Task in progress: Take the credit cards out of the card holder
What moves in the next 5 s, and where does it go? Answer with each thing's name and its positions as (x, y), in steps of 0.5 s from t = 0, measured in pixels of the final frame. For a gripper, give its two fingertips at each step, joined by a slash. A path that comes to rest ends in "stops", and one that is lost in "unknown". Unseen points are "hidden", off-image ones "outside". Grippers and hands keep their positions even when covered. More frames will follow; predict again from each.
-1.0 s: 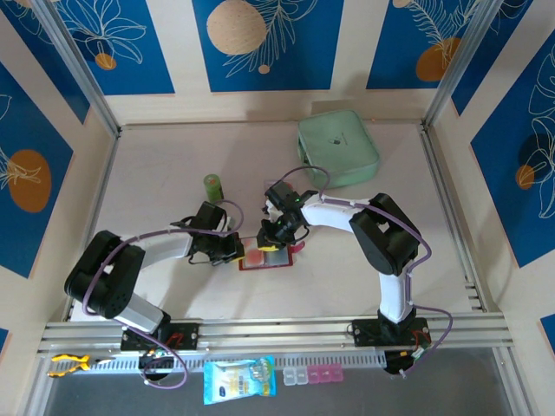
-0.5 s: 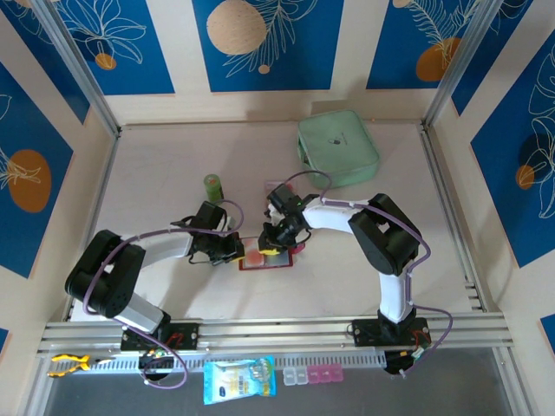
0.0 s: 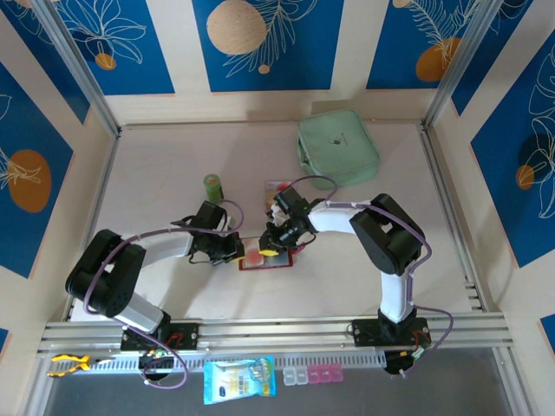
white card with red circles: (252, 252) (256, 251) (265, 250) (269, 250) (269, 251) (271, 251) (274, 230) (290, 197) (285, 180) (282, 182) (281, 186)
robot's left gripper: (243, 256)/(243, 256) (243, 256)/(243, 256) (243, 256)/(243, 256) (243, 255)/(243, 255) (248, 254)/(249, 254) (249, 254)/(249, 253) (242, 256)/(242, 256) (240, 257)/(242, 256) (238, 251)/(241, 250) (231, 246)/(236, 243) (213, 240)/(226, 233)
robot's right gripper: (261, 252)/(263, 253) (264, 249)/(265, 249) (272, 248)/(273, 248) (274, 247)/(275, 247) (272, 248)/(273, 248) (275, 248)/(276, 248) (281, 228)/(281, 228) (296, 197)/(297, 197) (291, 177)/(291, 176) (293, 177)/(293, 177) (294, 185)/(296, 178)

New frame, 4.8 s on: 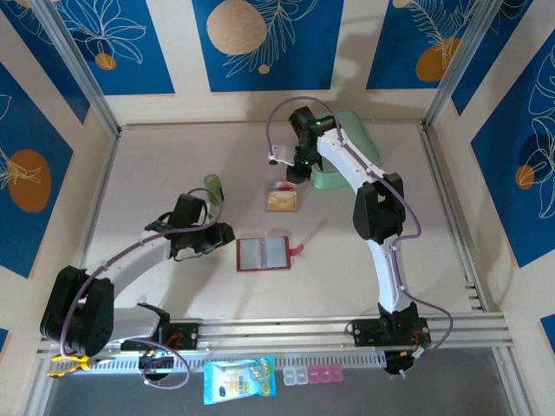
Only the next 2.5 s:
robot's left gripper: (223, 243)/(232, 238) (190, 240)/(216, 228) (162, 220)/(193, 215) (159, 204)/(190, 205) (165, 199)/(195, 200) (166, 197)/(196, 199)
robot's right gripper: (292, 181)/(293, 176) (305, 191)/(318, 169) (343, 209)/(369, 200) (346, 198)/(374, 194) (350, 191)/(377, 189) (349, 194)/(377, 192)

